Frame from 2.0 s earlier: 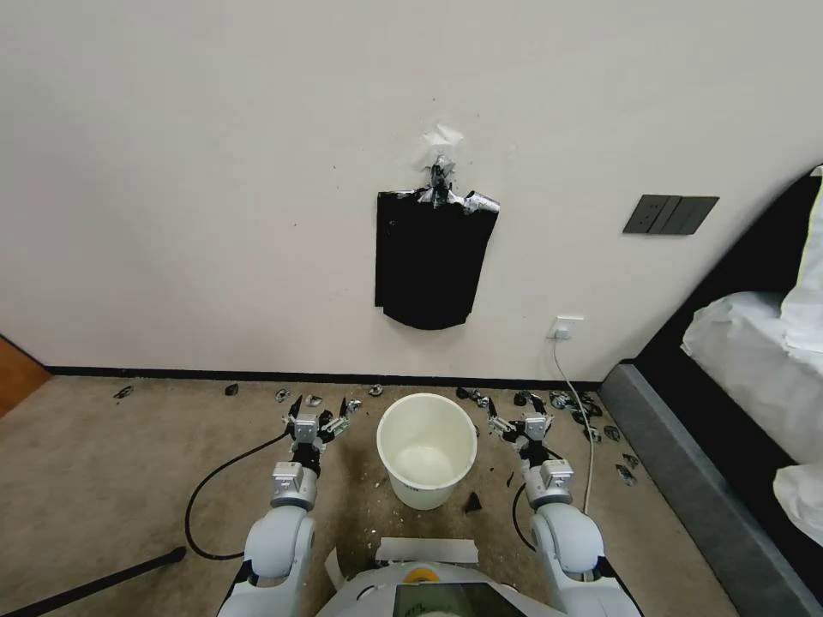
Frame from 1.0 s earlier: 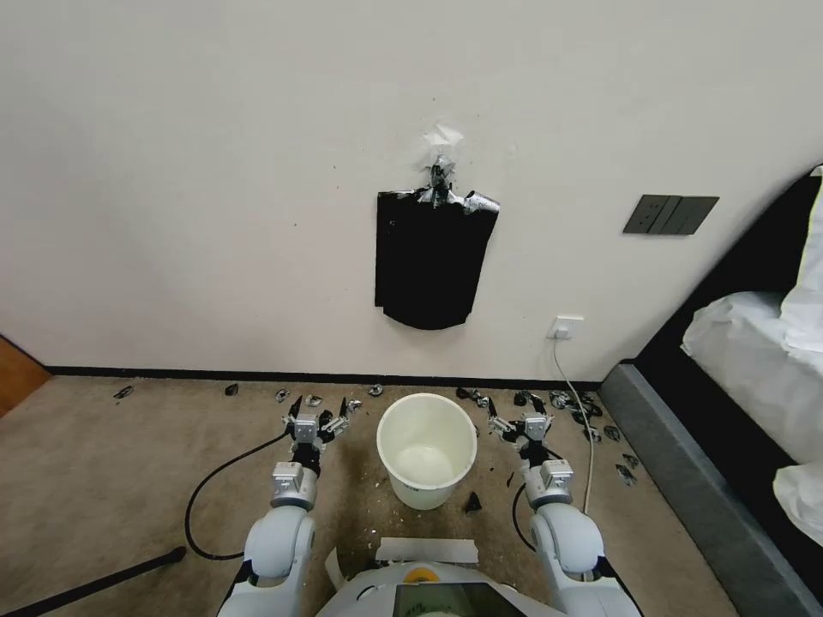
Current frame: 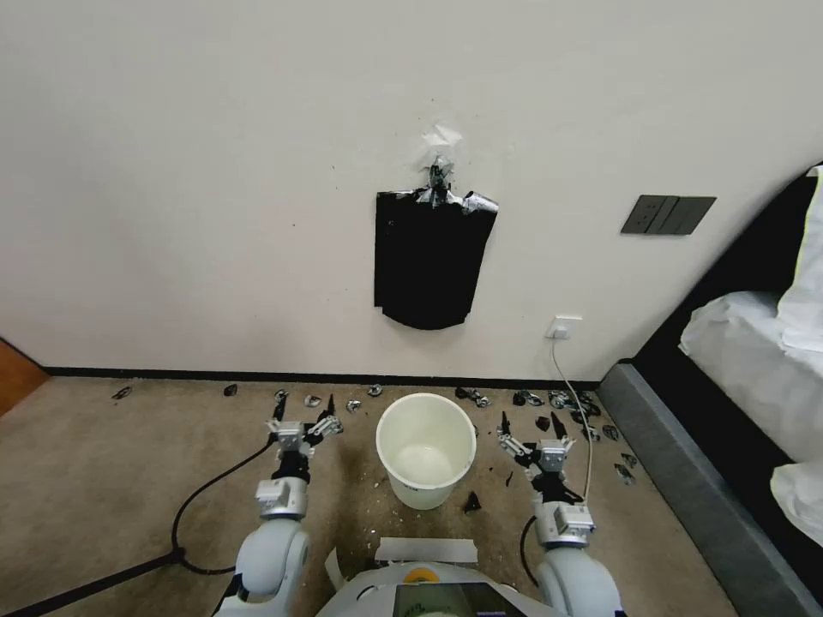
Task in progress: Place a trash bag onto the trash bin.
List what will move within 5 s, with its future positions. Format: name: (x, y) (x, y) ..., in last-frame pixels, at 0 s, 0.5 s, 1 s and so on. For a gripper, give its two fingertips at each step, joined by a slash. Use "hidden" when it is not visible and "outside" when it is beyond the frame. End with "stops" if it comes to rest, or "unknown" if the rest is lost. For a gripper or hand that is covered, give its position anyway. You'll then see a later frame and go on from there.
robot's left gripper: (282, 398)/(327, 395) (301, 409)/(345, 412) (302, 413)/(347, 416) (286, 420)/(333, 421) (277, 420)/(325, 420) (271, 418)/(319, 417) stops
robot's right gripper: (549, 413)/(501, 412) (541, 409)/(495, 409) (518, 328)/(479, 330) (471, 248)/(439, 240) (452, 218)/(431, 195) (455, 207)/(442, 177) (447, 211)/(433, 181) (442, 194)/(427, 164) (441, 208)/(425, 180) (440, 194)/(426, 165) (437, 187)/(430, 172)

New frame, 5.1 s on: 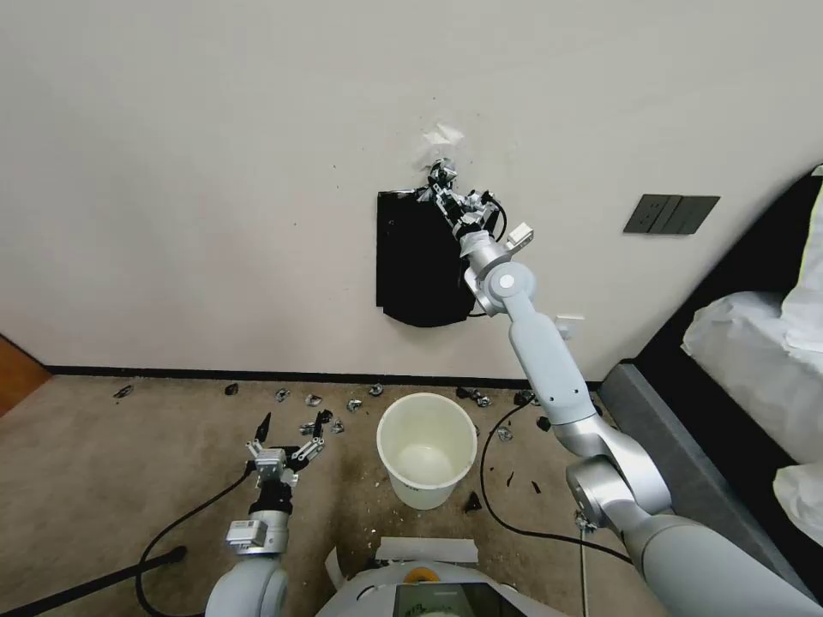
robot's left gripper: (271, 415)/(319, 414) (271, 415)/(319, 414) (276, 413)/(323, 412) (285, 411)/(331, 410) (286, 410)/(333, 410) (289, 406)/(337, 407) (292, 405)/(339, 406) (296, 396)/(344, 398) (312, 325)/(362, 341) (345, 267)/(392, 298) (393, 271)/(431, 304)
robot's right gripper: (436, 185)/(431, 174) (436, 182)/(436, 182) (436, 220)/(436, 220) (442, 286)/(442, 286) (440, 319)/(440, 319) (436, 346)/(436, 346) (433, 365)/(433, 365) (431, 360)/(431, 360) (448, 324)/(448, 324) (426, 321)/(426, 321) (431, 317)/(431, 317)

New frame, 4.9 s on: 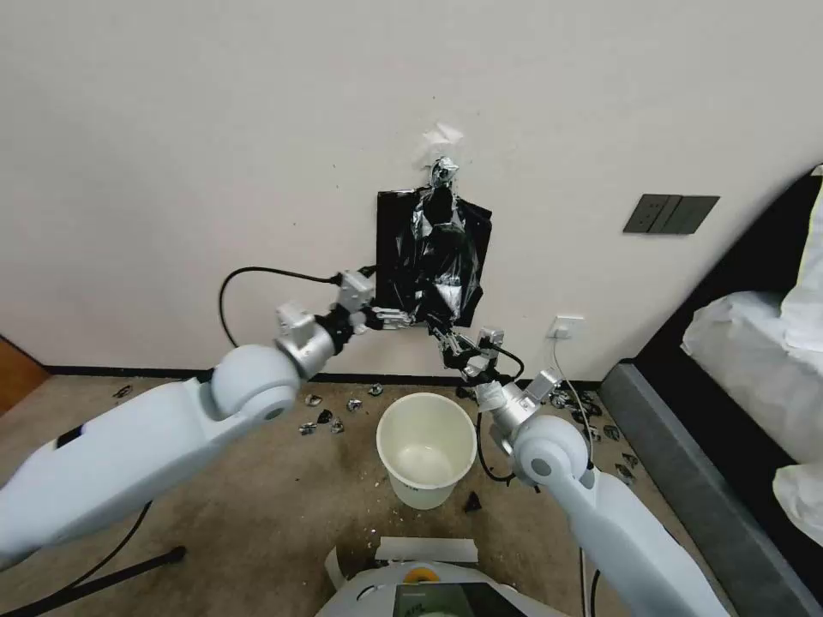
black trash bag: (440, 262) (440, 262) (441, 262) (442, 262) (441, 263) (441, 264) (441, 267) (442, 266) (442, 265) (440, 274) (432, 305)
robot's left gripper: (386, 269)/(426, 300) (400, 265)/(432, 301) (406, 272)/(431, 301) (406, 280)/(416, 291) (407, 270)/(407, 270) (407, 256)/(407, 256) (411, 262)/(411, 262) (414, 258)/(414, 259) (413, 259)/(413, 259) (403, 276)/(403, 276) (385, 306)/(385, 306)
robot's right gripper: (429, 317)/(429, 317) (433, 315)/(433, 315) (438, 312)/(438, 312) (439, 310)/(439, 310) (440, 312)/(439, 312) (495, 310)/(467, 321) (490, 260)/(442, 294) (479, 264)/(453, 288) (476, 275)/(471, 280) (473, 282)/(473, 282) (464, 327)/(464, 327)

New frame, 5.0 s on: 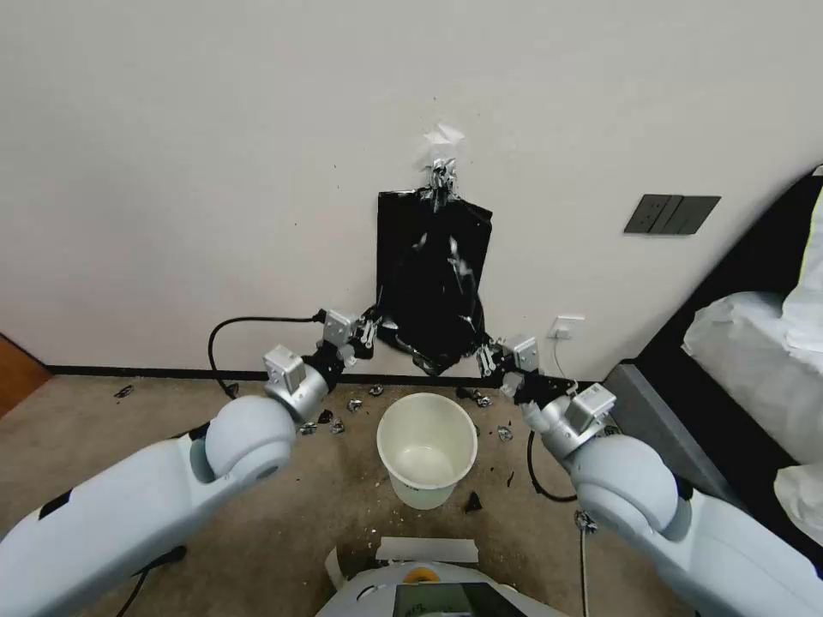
black trash bag: (432, 305) (414, 381) (428, 377) (443, 393) (436, 419) (433, 433) (431, 449) (427, 452) (424, 455) (420, 459) (418, 460)
robot's left gripper: (385, 306)/(385, 306) (399, 319)/(400, 319) (419, 316)/(419, 316) (421, 368)/(421, 368) (408, 406)/(408, 406) (399, 439)/(400, 439) (392, 471)/(392, 471) (390, 485)/(390, 485) (384, 482)/(384, 482) (373, 472)/(373, 472) (362, 471)/(376, 477)
robot's right gripper: (464, 327)/(464, 327) (475, 356)/(475, 356) (491, 349)/(491, 349) (494, 375)/(494, 375) (488, 414)/(488, 414) (483, 441)/(483, 441) (481, 465)/(481, 465) (477, 469)/(477, 469) (478, 468)/(478, 468) (478, 467)/(478, 467) (488, 466)/(474, 468)

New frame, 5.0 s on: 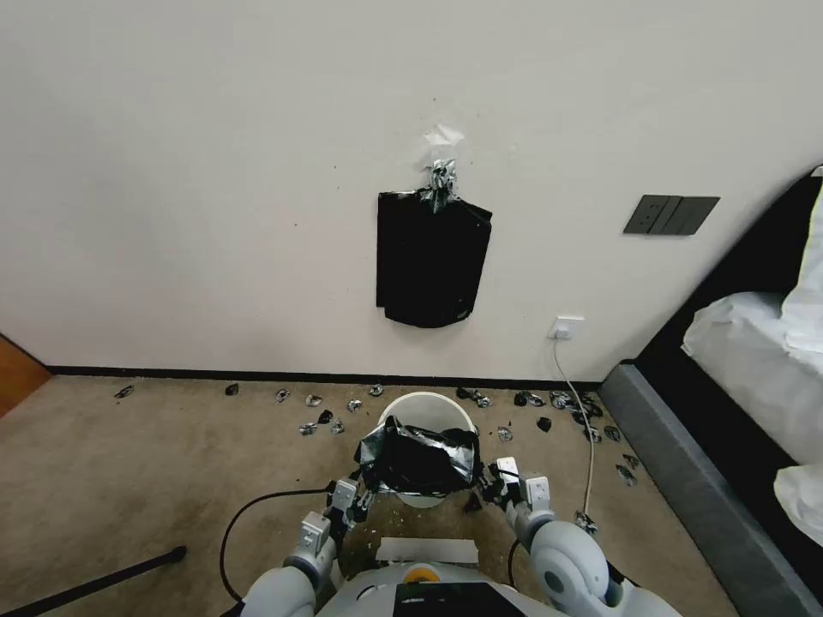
black trash bag: (418, 460) (417, 459) (419, 459) (419, 459) (419, 459) (419, 459) (419, 461) (419, 457) (419, 450) (423, 437) (415, 443)
white trash bin: (426, 449) (426, 449) (426, 449) (426, 449) (426, 449) (426, 449) (426, 449) (429, 444) (433, 438) (443, 432) (435, 445)
robot's left gripper: (362, 471)/(376, 477) (345, 465)/(379, 482) (331, 435)/(372, 458) (305, 418)/(350, 434) (314, 426)/(358, 446) (310, 420)/(355, 441) (309, 414)/(354, 434) (306, 413)/(352, 430) (300, 407)/(346, 422) stops
robot's right gripper: (488, 466)/(474, 468) (504, 471)/(468, 478) (509, 454)/(467, 466) (475, 393)/(445, 412) (458, 388)/(436, 408) (445, 392)/(427, 411) (435, 402)/(428, 410) (439, 400)/(438, 401) (467, 402)/(466, 402) (489, 416)/(487, 415) (478, 433)/(476, 432)

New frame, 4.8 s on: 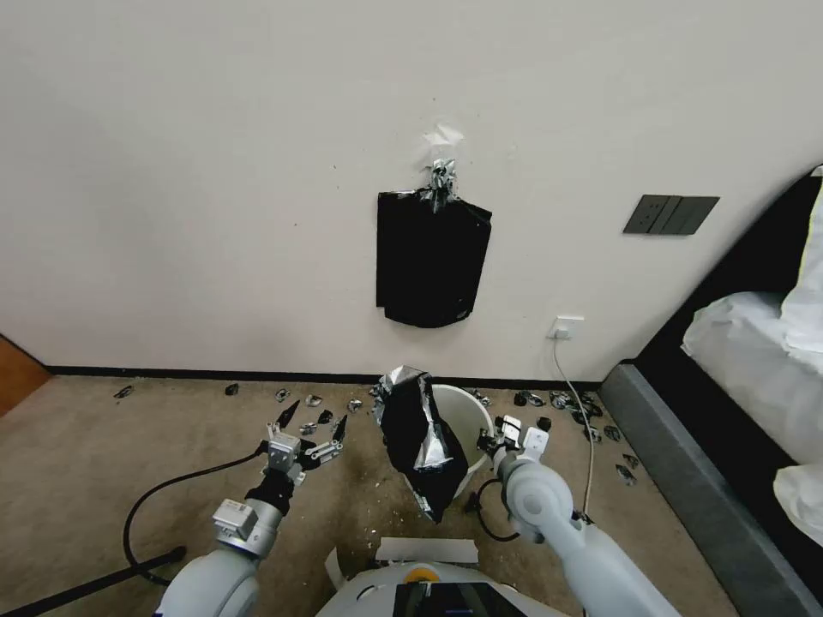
black trash bag: (419, 441) (408, 447) (407, 448) (407, 449) (406, 450) (406, 450) (407, 450) (407, 450) (407, 451) (409, 440) (413, 411)
white trash bin: (440, 442) (428, 449) (427, 449) (427, 449) (426, 449) (426, 449) (425, 448) (424, 448) (424, 448) (424, 441) (426, 426)
robot's left gripper: (299, 404)/(346, 417) (300, 404)/(346, 417) (302, 406)/(348, 419) (318, 424)/(363, 434) (320, 432)/(365, 438) (332, 440)/(374, 438) (365, 429)/(404, 423) (367, 444)/(403, 436) (373, 446)/(389, 442) (380, 441)/(382, 441) (381, 403)/(381, 403)
robot's right gripper: (483, 429)/(481, 429) (469, 436)/(468, 435) (479, 429)/(467, 425) (454, 398)/(418, 411) (424, 406)/(399, 416) (422, 405)/(417, 408) (427, 408)/(427, 408) (433, 410)/(433, 410) (433, 410)/(433, 410) (434, 409)/(434, 409) (451, 357)/(451, 357)

